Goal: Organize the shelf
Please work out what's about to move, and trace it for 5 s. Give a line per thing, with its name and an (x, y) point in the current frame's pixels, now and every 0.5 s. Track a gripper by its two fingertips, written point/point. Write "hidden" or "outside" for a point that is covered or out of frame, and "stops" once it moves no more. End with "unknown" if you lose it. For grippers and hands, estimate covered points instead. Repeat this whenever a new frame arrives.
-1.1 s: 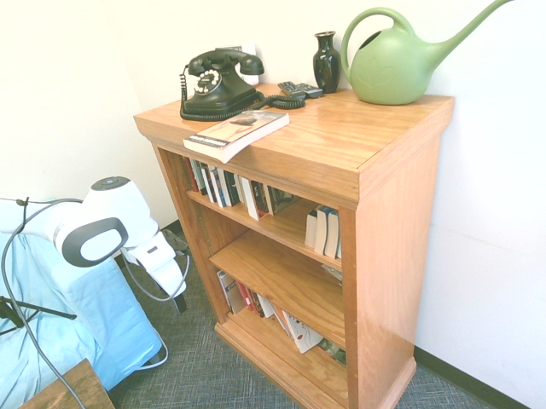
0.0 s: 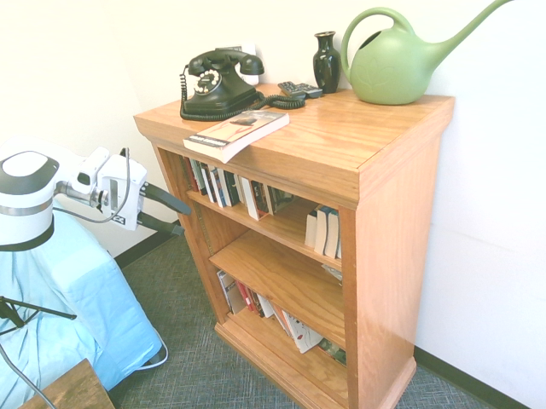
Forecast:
paperback book with bowler hat cover: (238, 133) (238, 133) (238, 133) (238, 133) (238, 133) (237, 132) (224, 141) (196, 168) (191, 210) (211, 240) (237, 242)
gripper: (187, 210)/(182, 229) (184, 149)/(191, 180) (206, 127)/(210, 159) (222, 122)/(224, 153) (226, 126)/(227, 151) (226, 131)/(227, 144) (215, 138)/(215, 141) (177, 162)/(177, 164) (177, 221)/(175, 222) (202, 251)/(200, 251) (234, 248)/(232, 247)

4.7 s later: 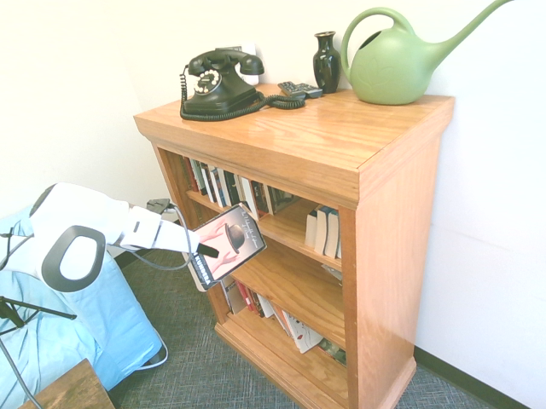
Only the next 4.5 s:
paperback book with bowler hat cover: (222, 246) (247, 239) (249, 229) (251, 219) (255, 212) (261, 209) (266, 206) stops
gripper: (214, 252)/(212, 252) (239, 244)/(237, 243) (235, 226)/(233, 225) (241, 217)/(239, 217) (252, 215)/(250, 215) (264, 214)/(262, 214) (260, 206)/(258, 205) (260, 202)/(250, 200) (254, 204)/(236, 200) (234, 217)/(213, 212)

